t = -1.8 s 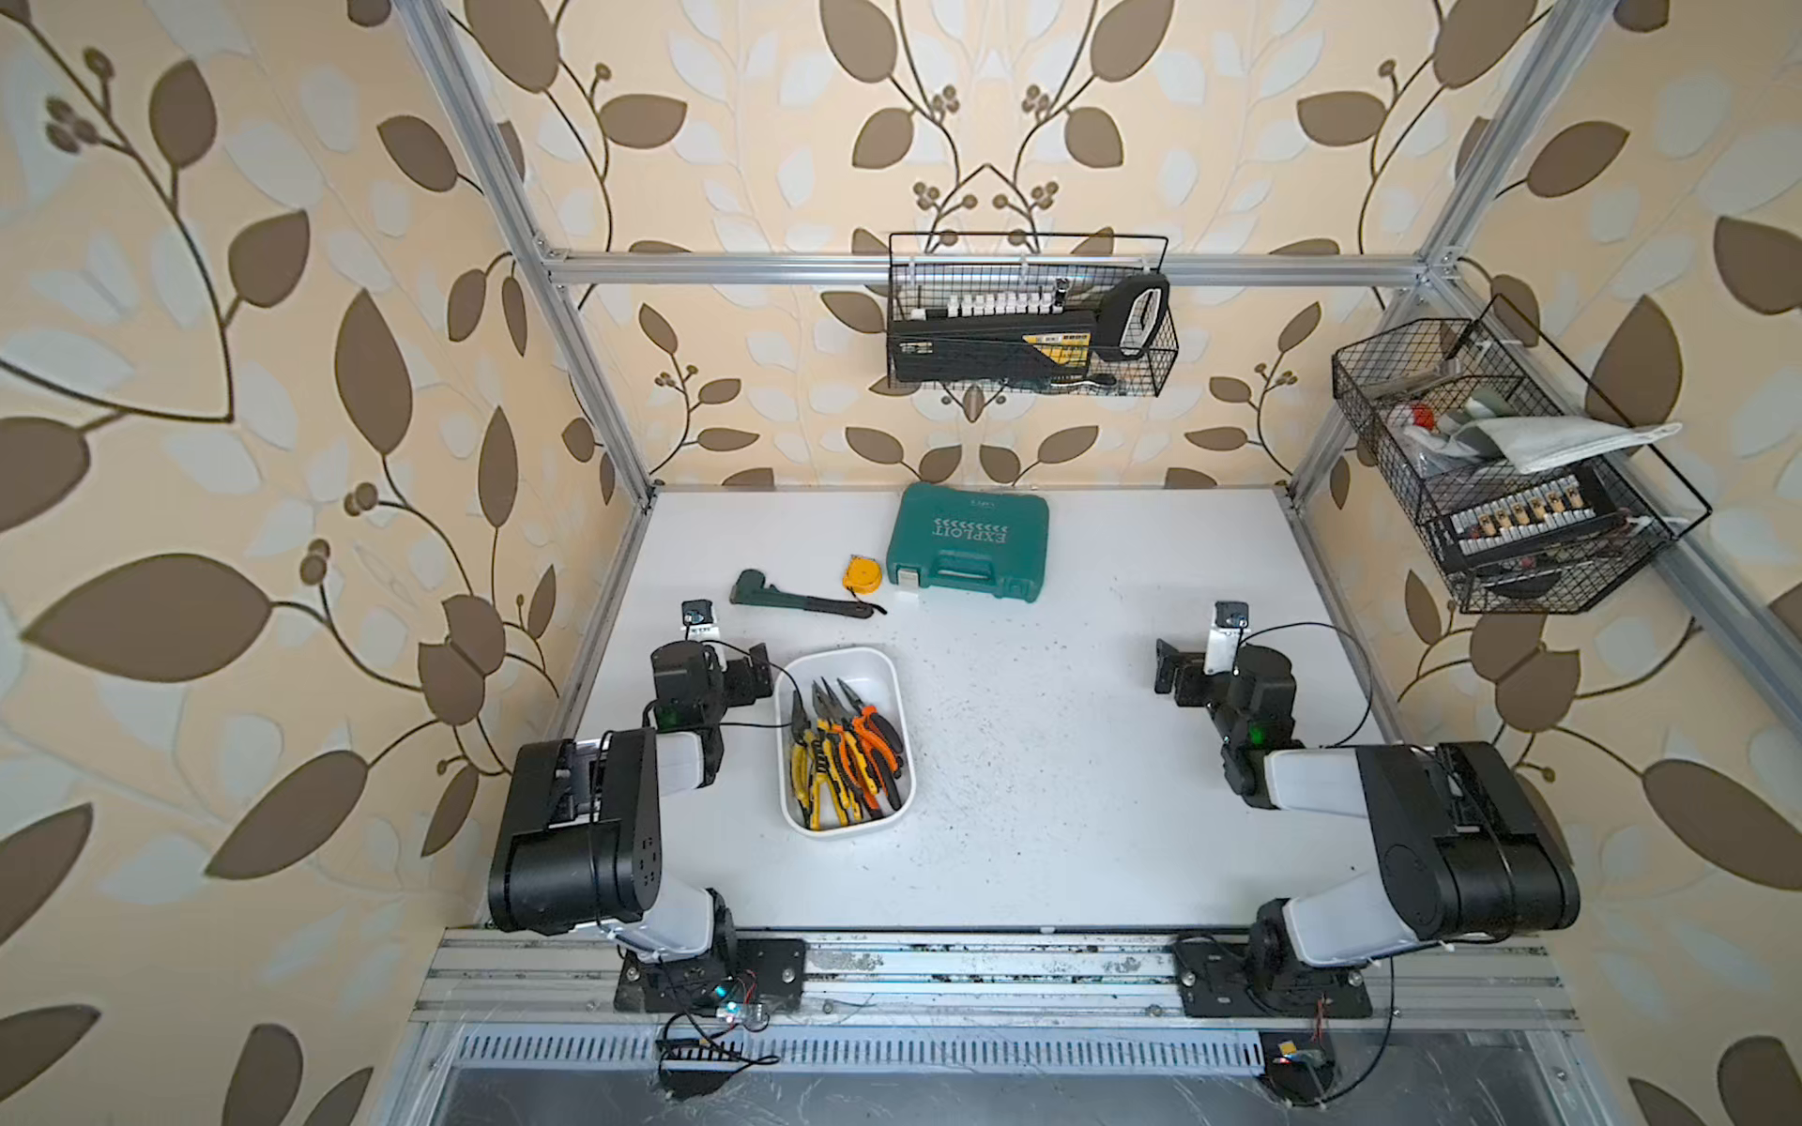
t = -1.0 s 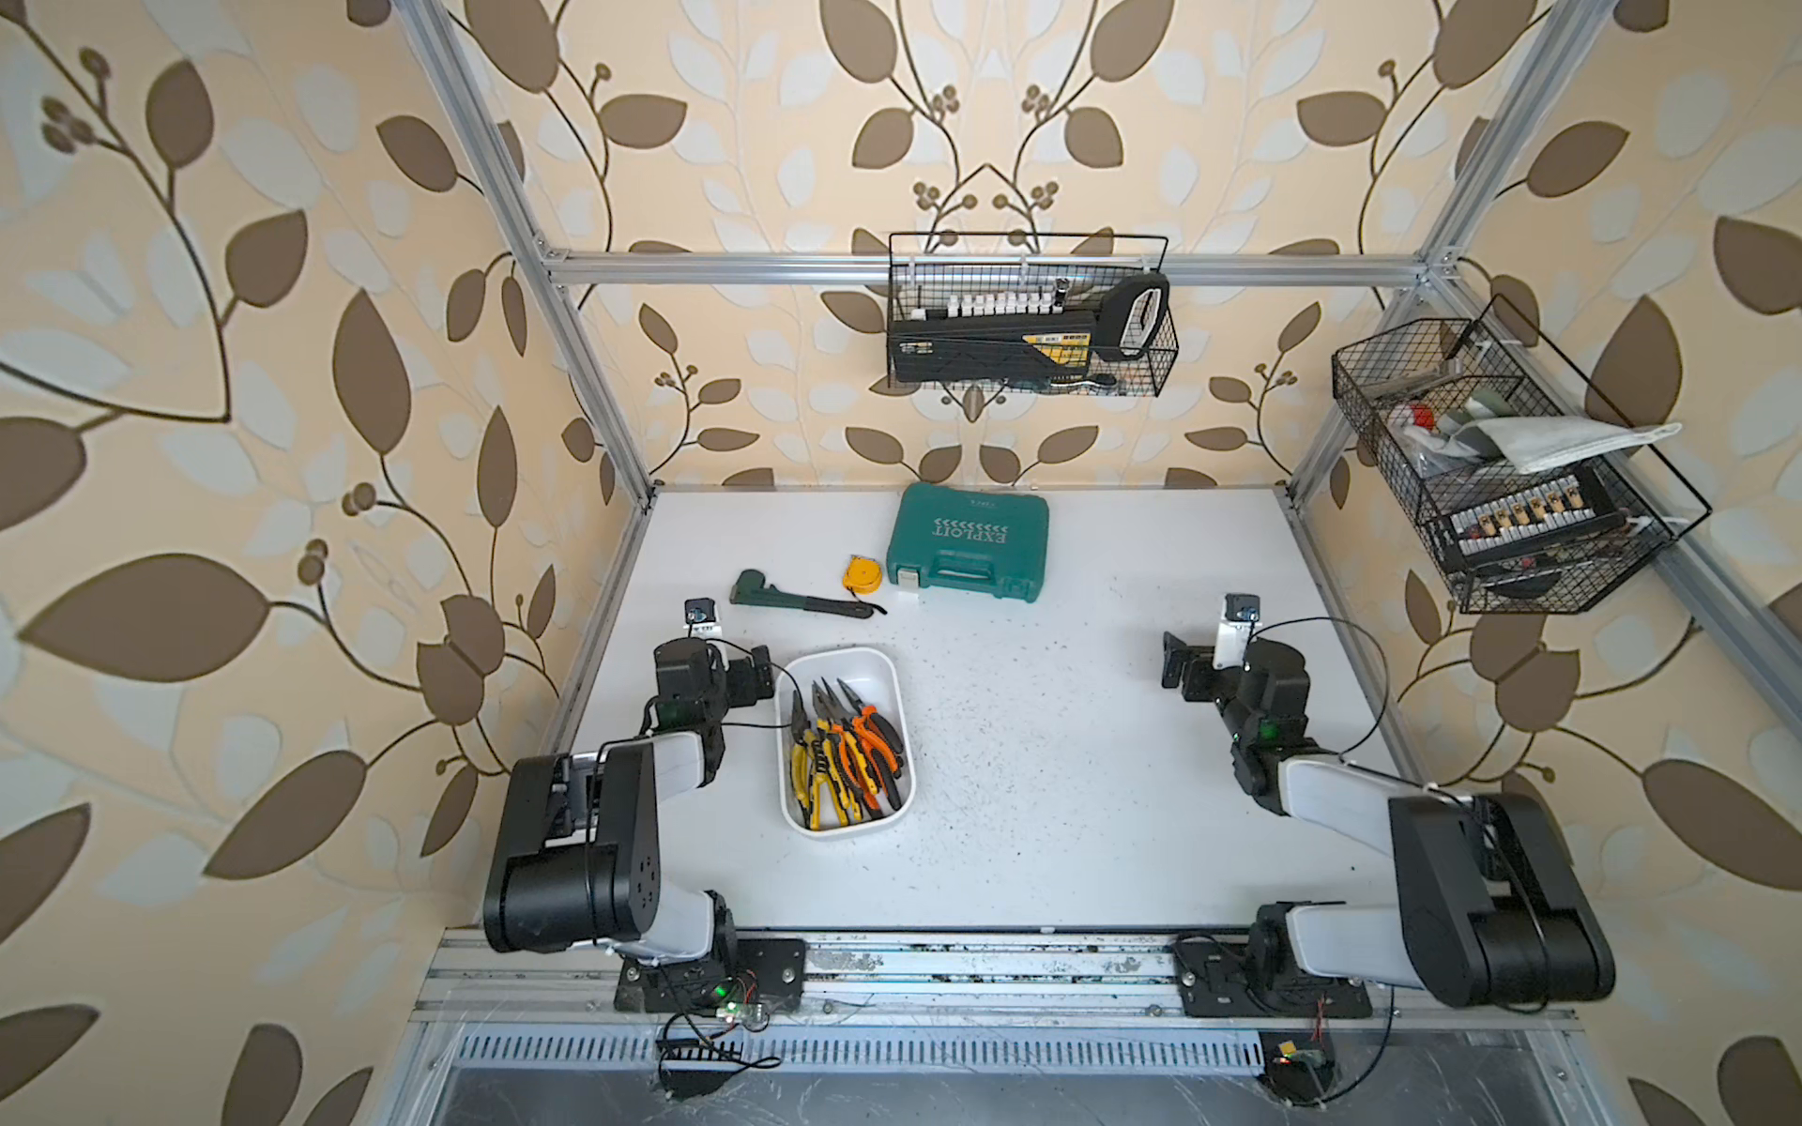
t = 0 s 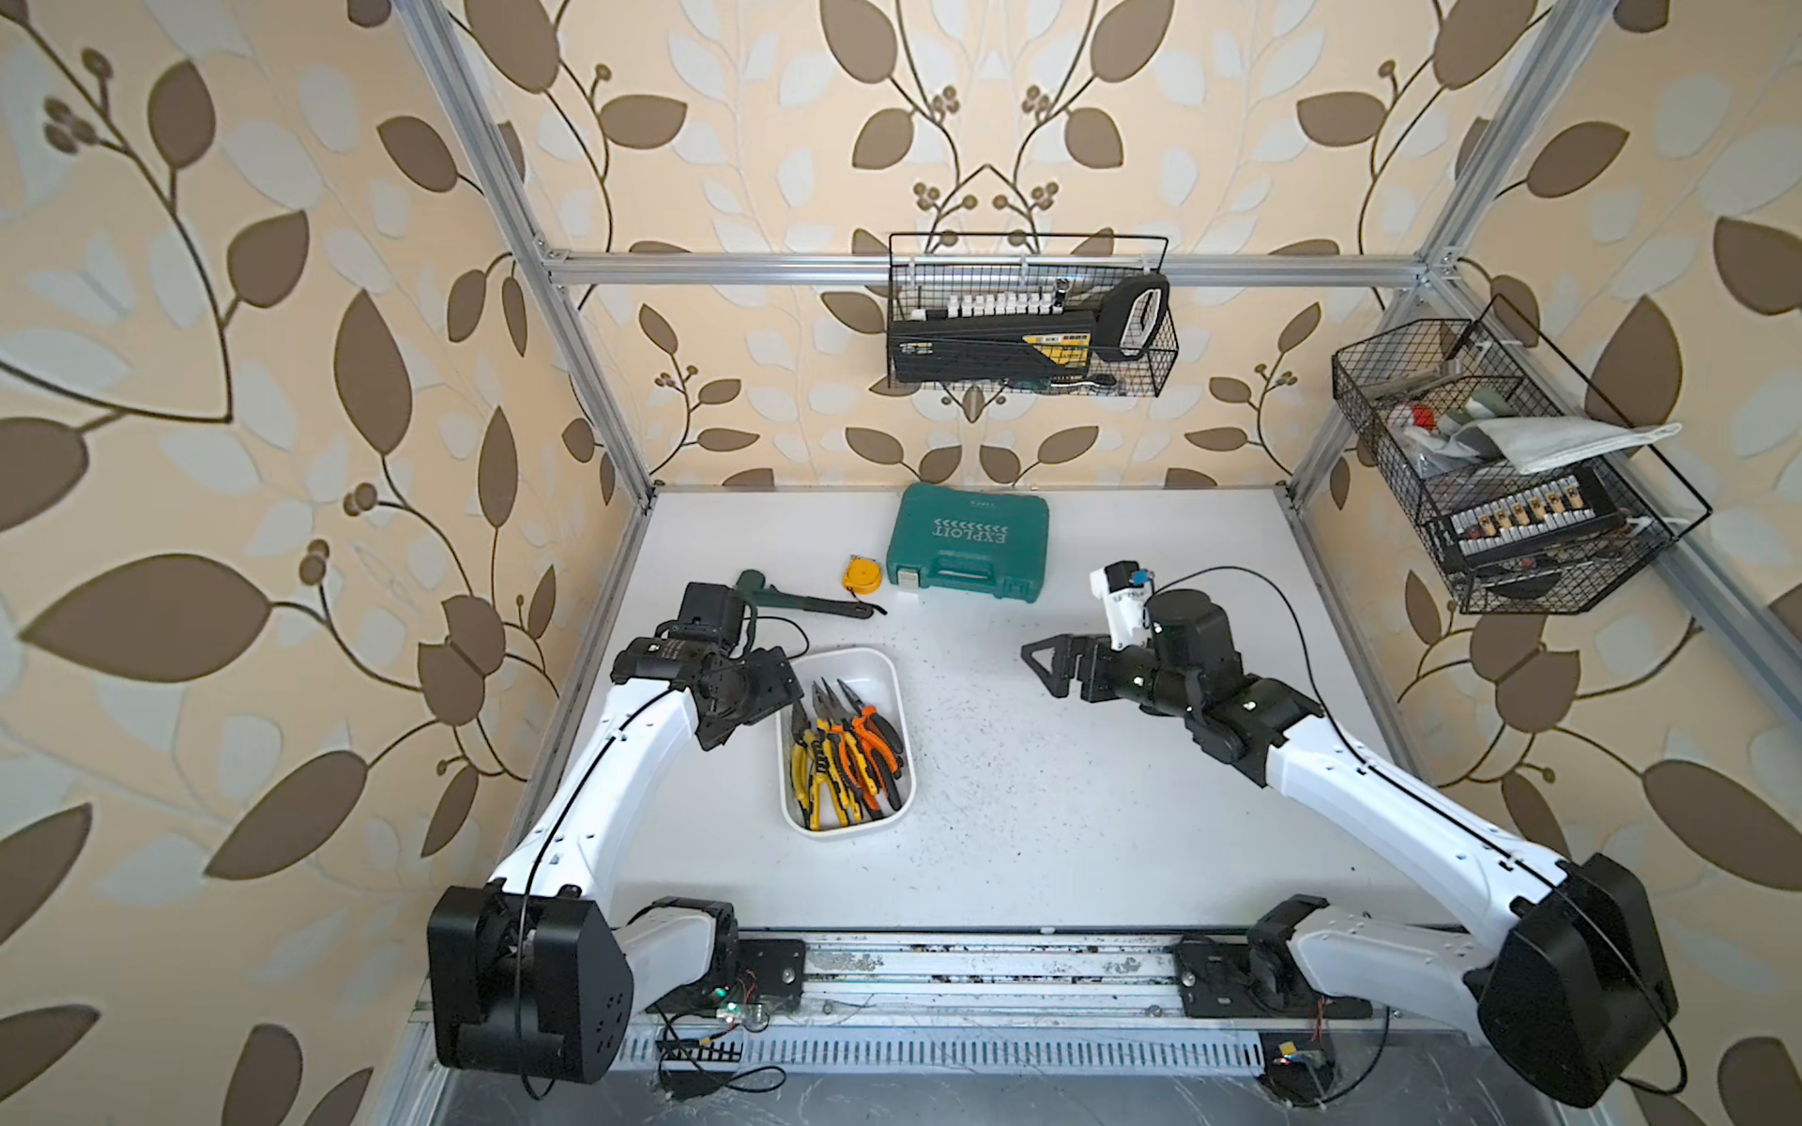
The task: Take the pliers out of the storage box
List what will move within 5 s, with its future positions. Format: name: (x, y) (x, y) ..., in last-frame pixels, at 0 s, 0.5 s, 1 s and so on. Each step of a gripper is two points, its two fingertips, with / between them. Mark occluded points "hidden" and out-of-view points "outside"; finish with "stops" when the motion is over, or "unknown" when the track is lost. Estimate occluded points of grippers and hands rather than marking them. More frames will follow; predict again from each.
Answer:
white plastic storage box: (845, 740) (845, 740) (850, 734) (885, 702) (918, 662) (926, 647) stops
orange long-nose pliers: (870, 729) (870, 729) (873, 722) (908, 692) (941, 655) (949, 642) (949, 642) (949, 642) (949, 642) (949, 642) (969, 632)
yellow and black pliers: (842, 754) (842, 754) (847, 748) (882, 716) (917, 676) (926, 662) stops
orange and grey combination pliers: (862, 752) (862, 752) (868, 743) (905, 711) (938, 672) (946, 659) stops
orange and black cutting pliers: (876, 738) (876, 738) (881, 729) (916, 698) (948, 661) (955, 647) stops
robot's left gripper: (735, 721)/(793, 688) (763, 742)/(793, 726) (783, 743)/(790, 741) (821, 708)/(827, 707) (869, 647)/(874, 646) (857, 629)/(896, 622) (807, 666)/(877, 650) (804, 684)/(875, 681) (804, 687)/(874, 688) (803, 688)/(874, 689) (825, 675)/(893, 684)
robot's right gripper: (1026, 651)/(1079, 648) (999, 685)/(1055, 675) (1009, 676)/(1068, 666) (1037, 668)/(1098, 663) (1052, 668)/(1114, 666) (1054, 674)/(1117, 671) (979, 657)/(1038, 642) (909, 624)/(953, 609) (905, 620)/(931, 611) (919, 619)/(929, 616) (933, 604)/(943, 602)

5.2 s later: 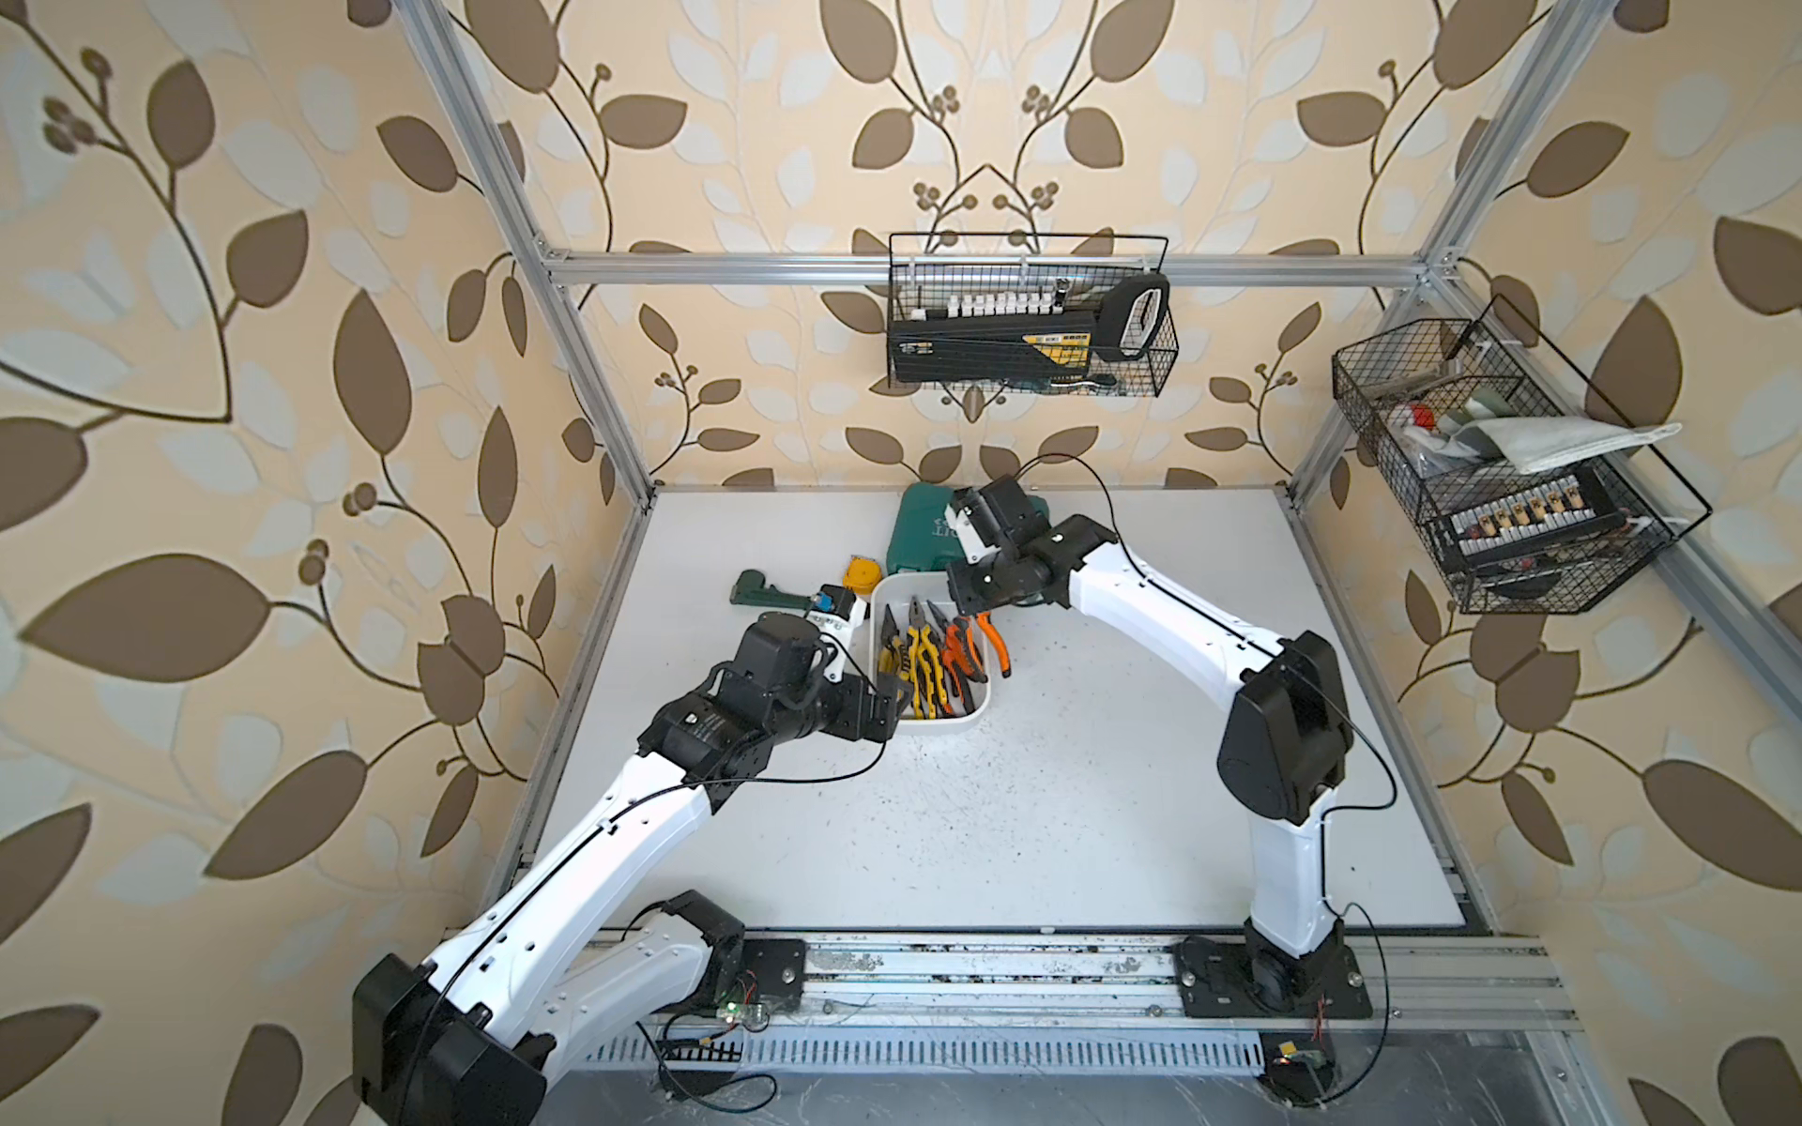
orange long-nose pliers: (980, 628) (1098, 695) (1143, 726) stops
robot's left gripper: (843, 675)/(910, 691) (897, 675)/(960, 707) (931, 678)/(988, 723) (932, 674)/(987, 723) (870, 686)/(934, 731) (812, 694)/(886, 726) (808, 696)/(882, 728) (809, 697)/(882, 729) (809, 697)/(883, 729) (813, 697)/(886, 729) (826, 694)/(898, 727)
robot's right gripper: (954, 592)/(964, 590) (1075, 656)/(1086, 655) (1126, 694)/(1137, 693) (1110, 698)/(1153, 694) (1013, 634)/(1066, 621) (914, 596)/(960, 585) (899, 609)/(936, 600) (899, 619)/(926, 613) (901, 618)/(917, 614) (906, 606)/(921, 603) (914, 593)/(929, 591)

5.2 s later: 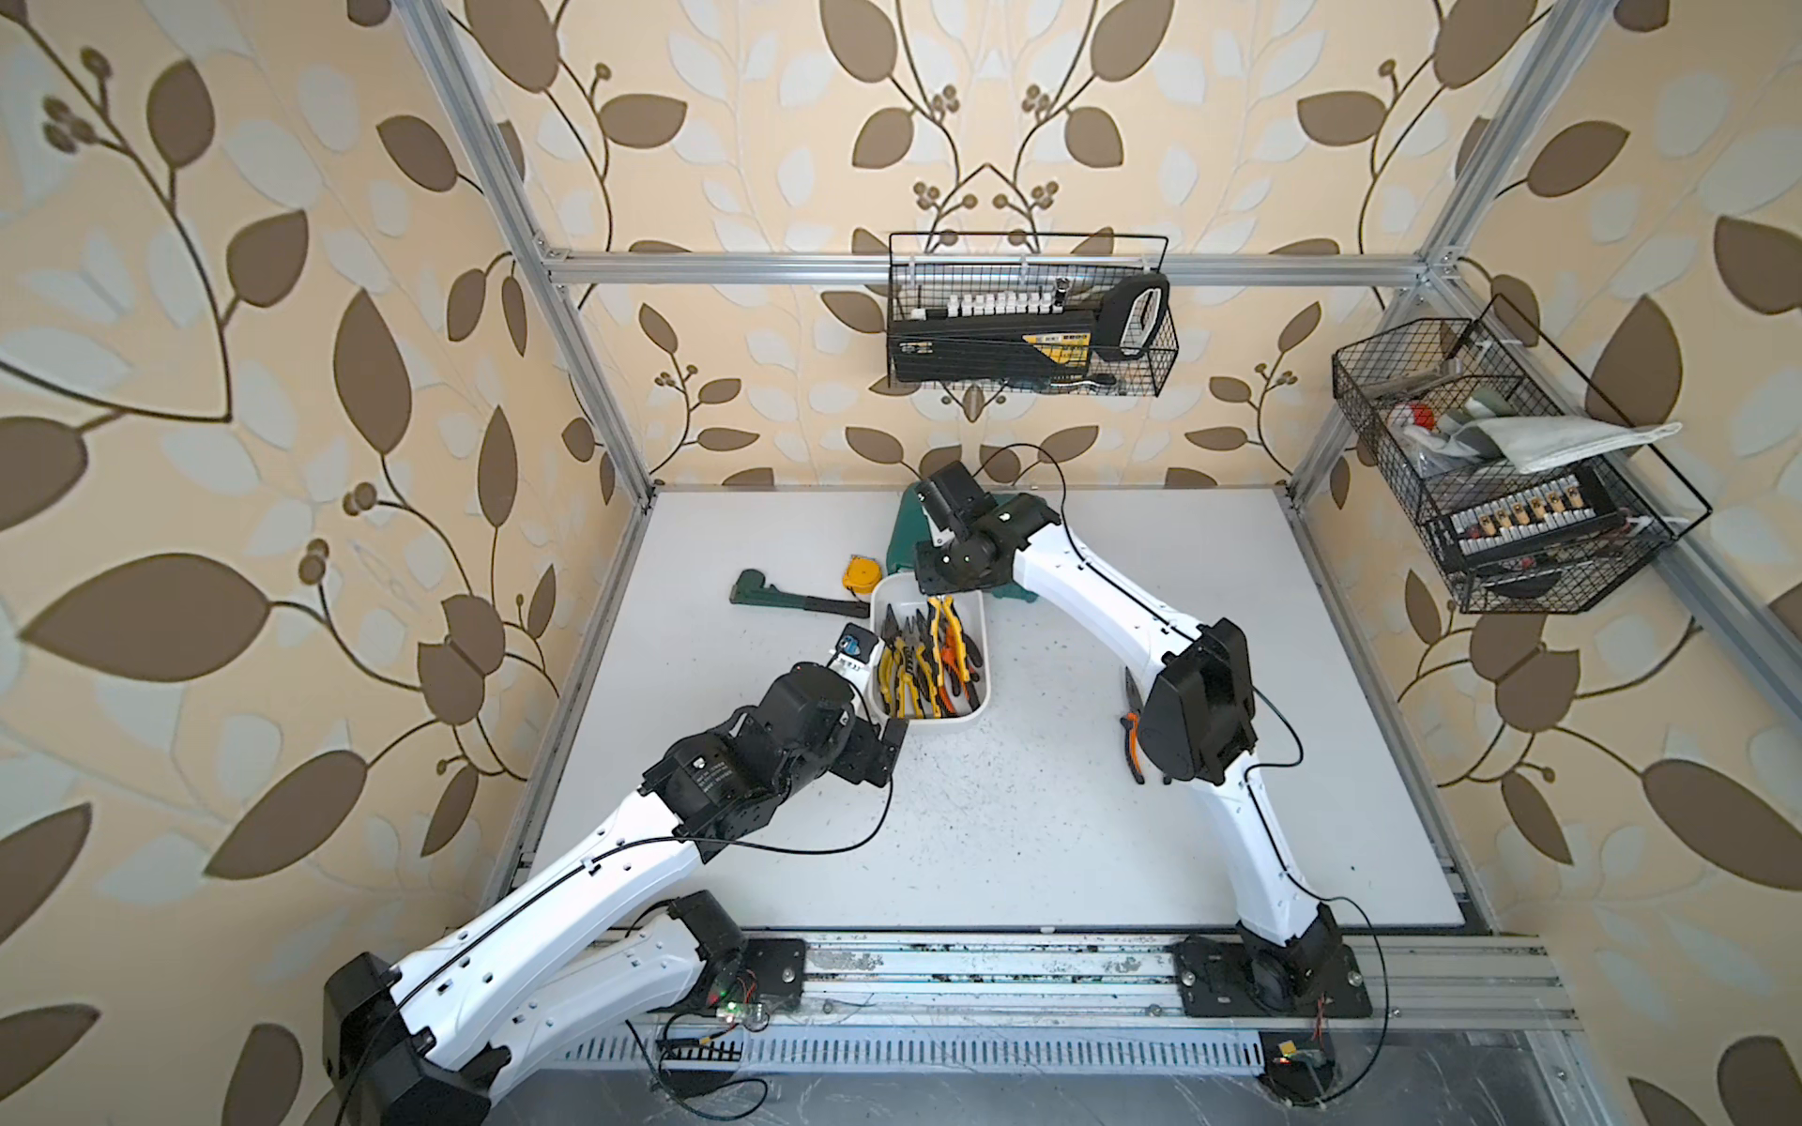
yellow and black pliers: (949, 631) (987, 611) (1069, 678) (1082, 718) stops
robot's left gripper: (832, 691)/(903, 725) (860, 682)/(927, 721) (927, 677)/(983, 731) (952, 684)/(999, 747) (942, 686)/(989, 749) (917, 672)/(973, 729) (851, 663)/(922, 690) (798, 691)/(874, 720) stops
robot's right gripper: (924, 579)/(939, 578) (954, 554)/(970, 553) (1065, 619)/(1081, 619) (1064, 670)/(1080, 670) (1060, 682)/(1077, 682) (1051, 679)/(1091, 680) (1027, 643)/(1078, 636) (935, 628)/(960, 615) (934, 636)/(955, 625) (927, 643)/(948, 632) (937, 661)/(956, 652)

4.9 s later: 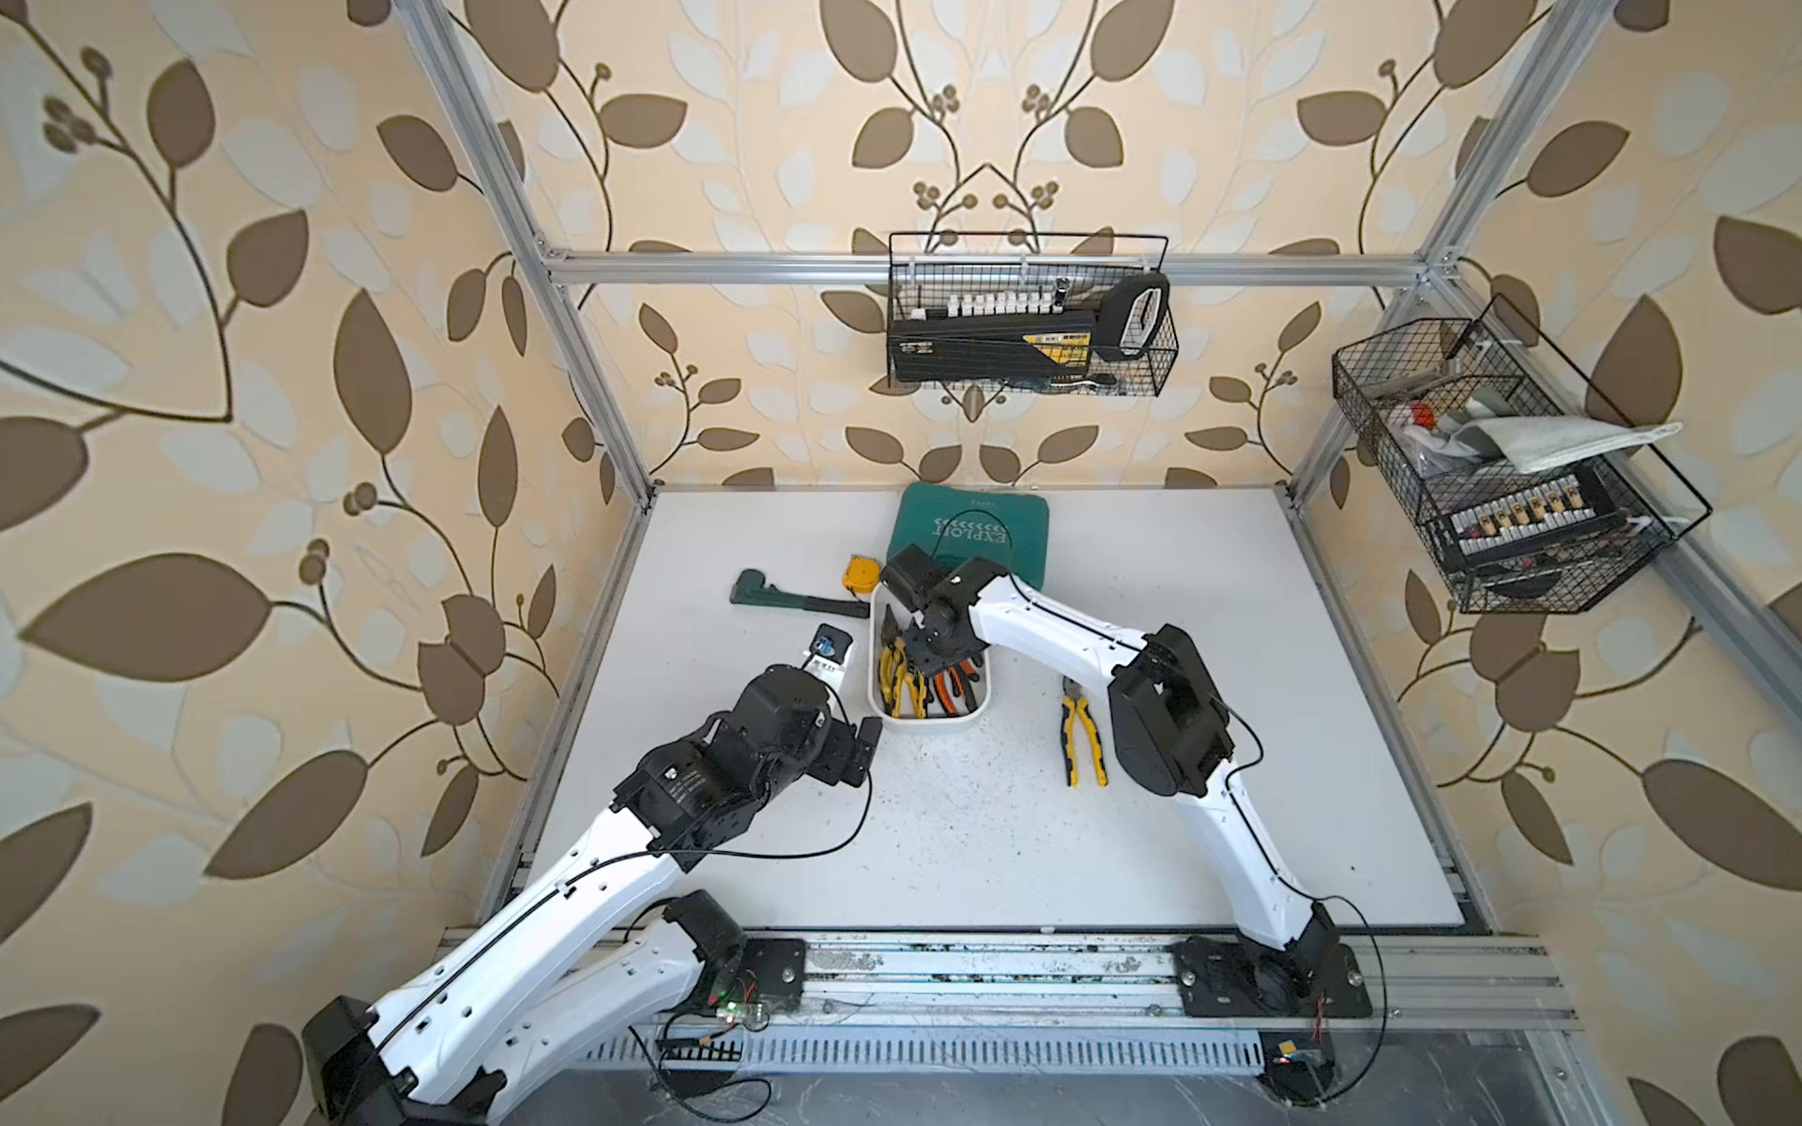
robot's left gripper: (804, 691)/(877, 723) (804, 691)/(877, 723) (804, 691)/(877, 723) (804, 691)/(877, 723) (805, 691)/(878, 723) (805, 690)/(878, 722) (805, 690)/(878, 722) (809, 685)/(882, 717) (793, 654)/(870, 649) (871, 606)/(940, 593) (916, 606)/(972, 597)

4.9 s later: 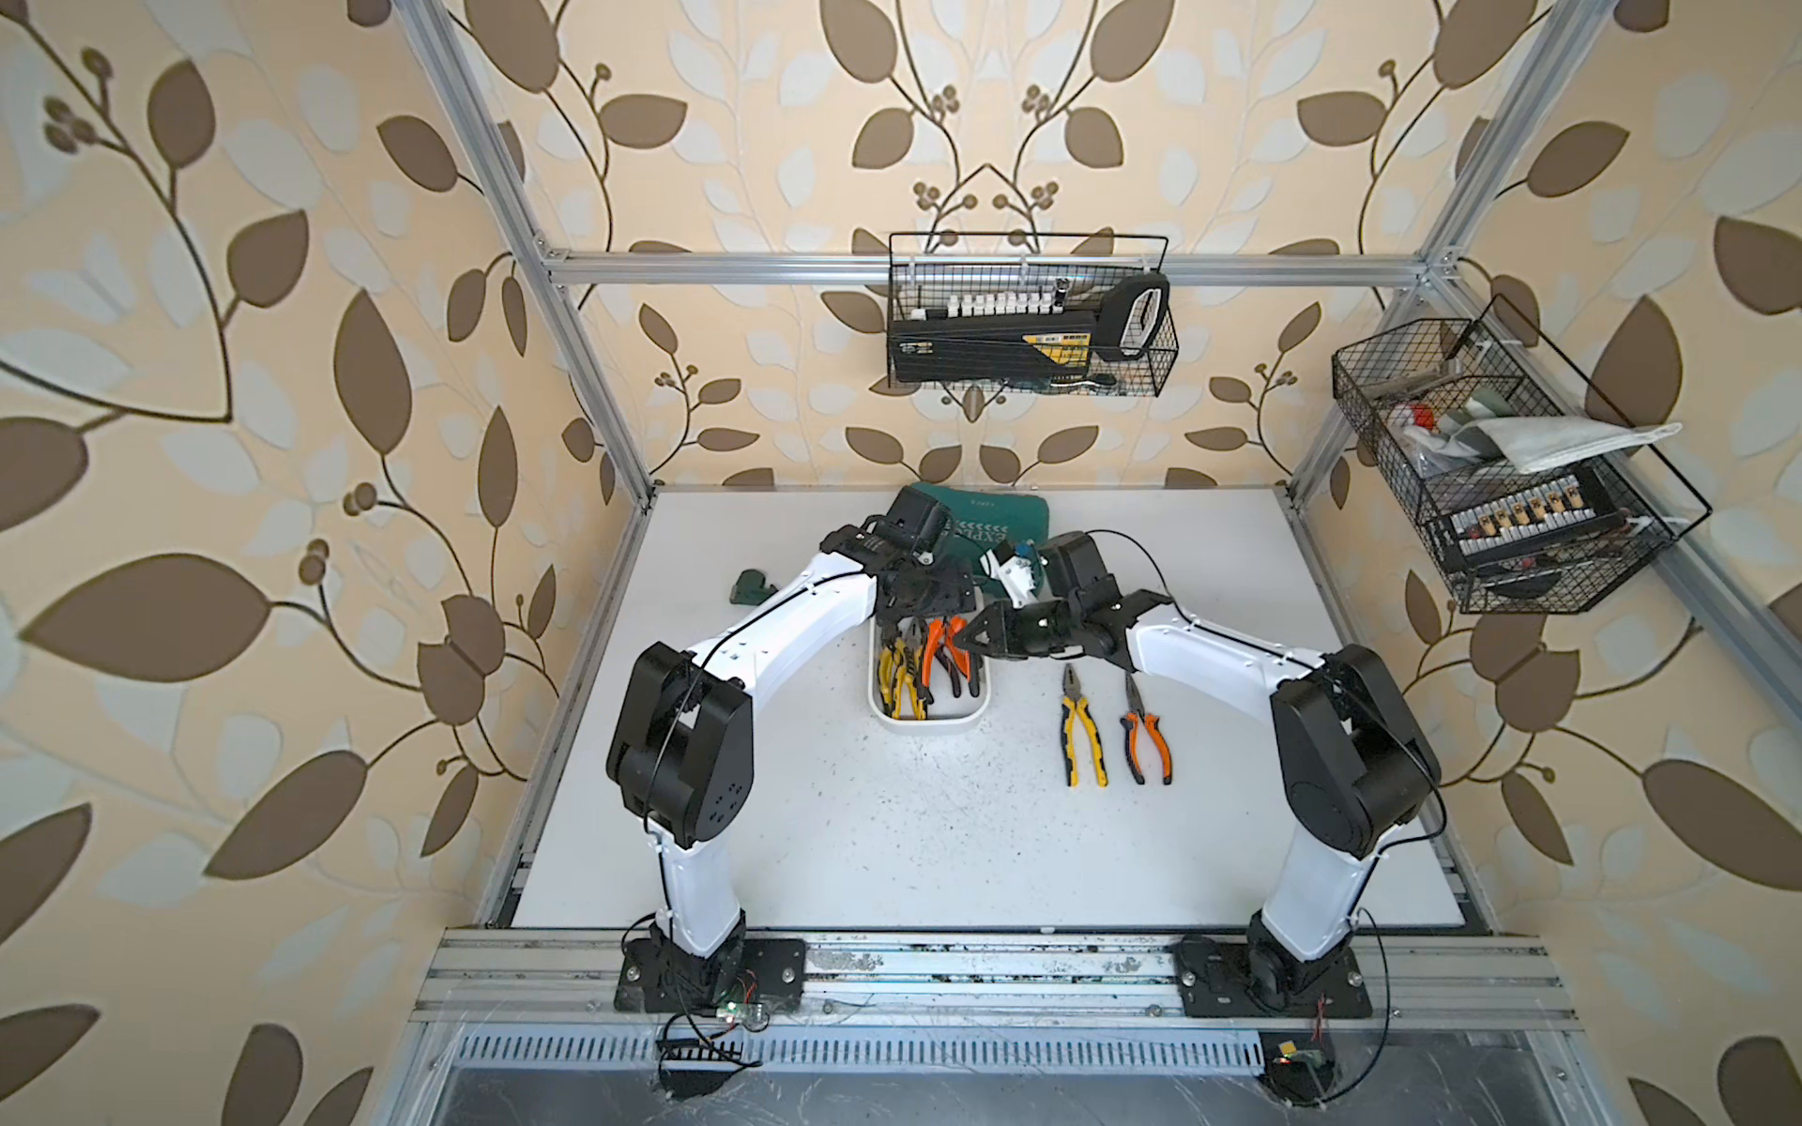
orange and grey combination pliers: (943, 645) (943, 645) (946, 647) (925, 652) (849, 689) (799, 718) stops
robot's left gripper: (912, 606)/(970, 596) (933, 606)/(966, 600) (944, 601)/(960, 598) (919, 615)/(935, 613) (841, 630)/(858, 628) (793, 669)/(810, 668) (804, 687)/(819, 687) (803, 687)/(833, 685) (773, 659)/(843, 649) (806, 669)/(873, 676) (810, 667)/(877, 683)
robot's right gripper: (956, 640)/(963, 641) (957, 640)/(964, 640) (956, 641)/(963, 642) (942, 643)/(978, 633) (952, 656)/(991, 643) (929, 686)/(969, 657) (930, 692)/(971, 662) (931, 692)/(974, 662) (931, 659)/(977, 642) (931, 639)/(966, 624) (926, 638)/(956, 624)

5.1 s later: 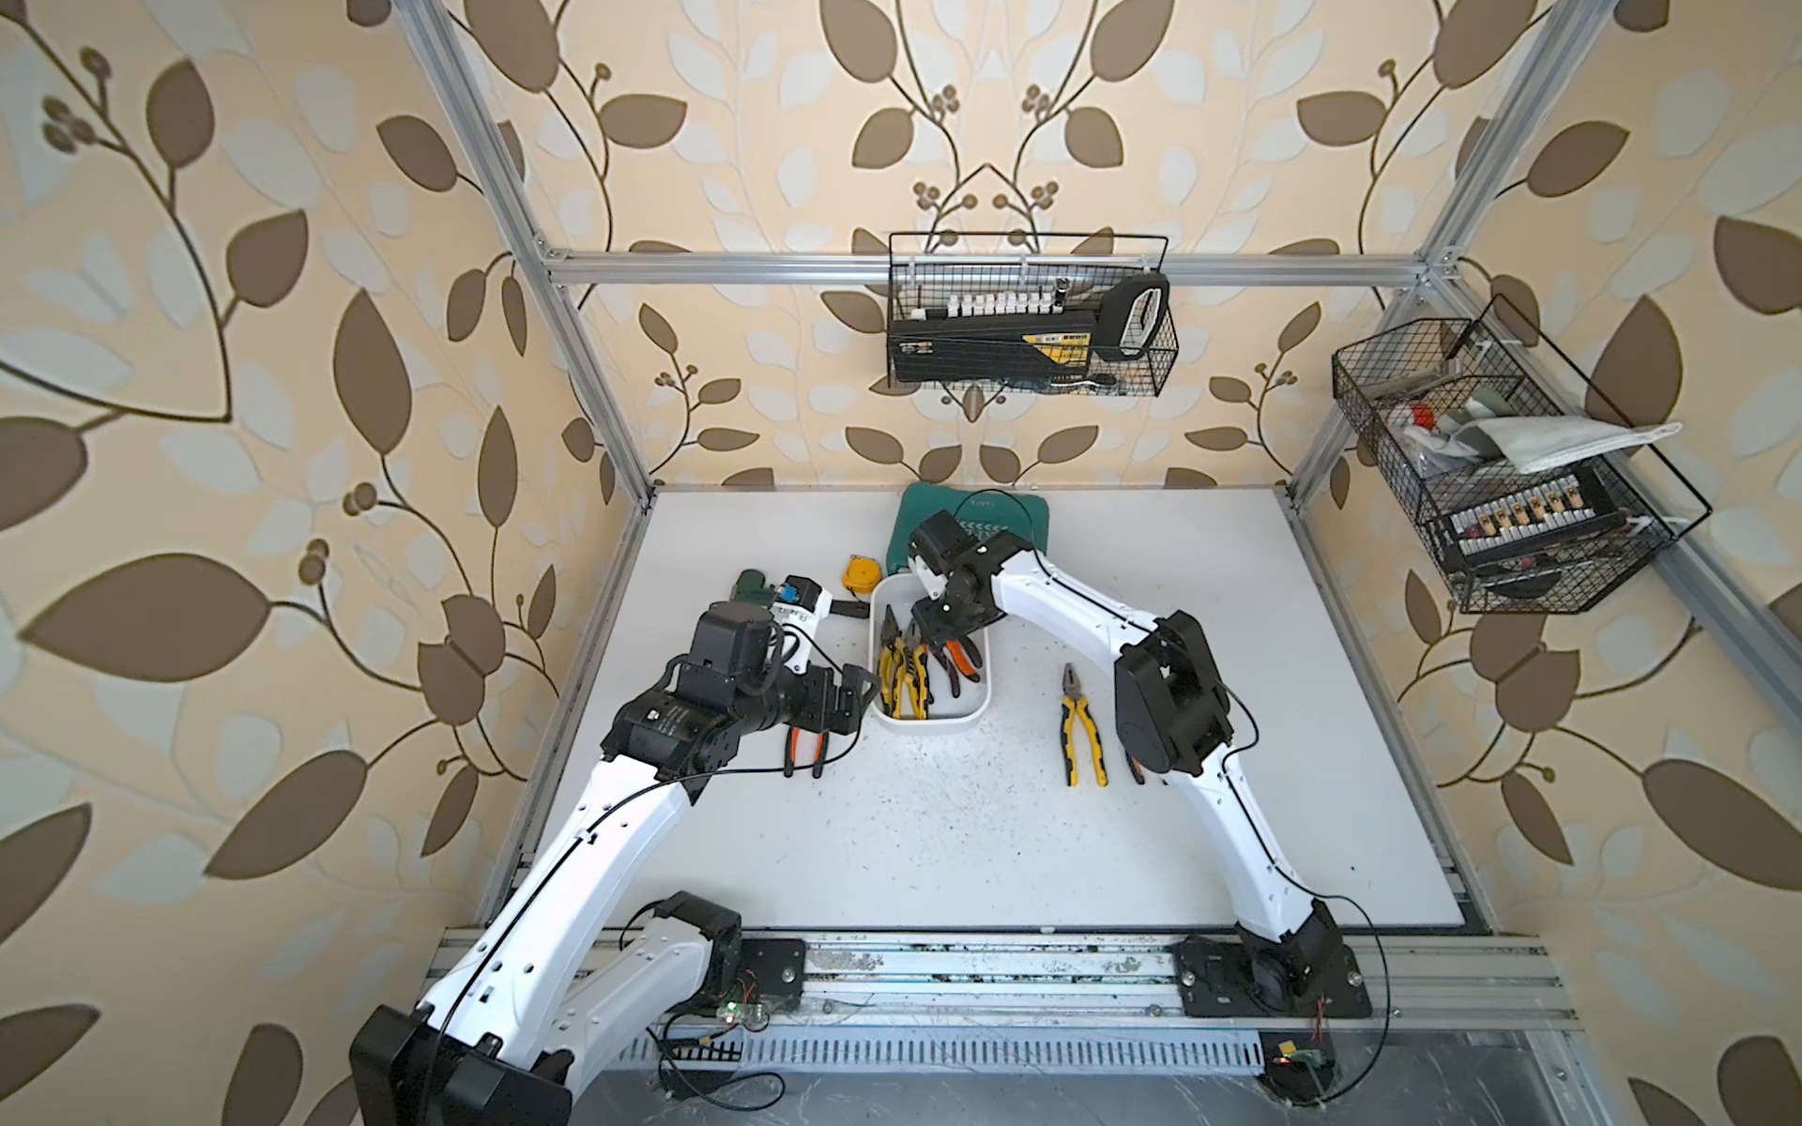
orange and black cutting pliers: (955, 647) (955, 647) (961, 652) (963, 652) (963, 650) (958, 648) (956, 646) (951, 645) (942, 645) (934, 645) (890, 650)
robot's left gripper: (810, 667)/(877, 683) (806, 666)/(874, 681) (805, 662)/(874, 678) (798, 657)/(868, 663) (829, 642)/(891, 624) (893, 596)/(948, 583) (925, 587)/(950, 574) (936, 583)/(948, 576) (936, 588)/(945, 582) (912, 585)/(922, 578) (848, 598)/(860, 594)
robot's right gripper: (926, 637)/(958, 623) (930, 641)/(953, 628) (942, 643)/(952, 637) (953, 627)/(963, 624) (951, 617)/(960, 616) (946, 608)/(953, 607) (944, 608)/(950, 607) (944, 609)/(950, 608) (939, 619)/(952, 615) (954, 623)/(988, 606) (920, 675)/(959, 632)

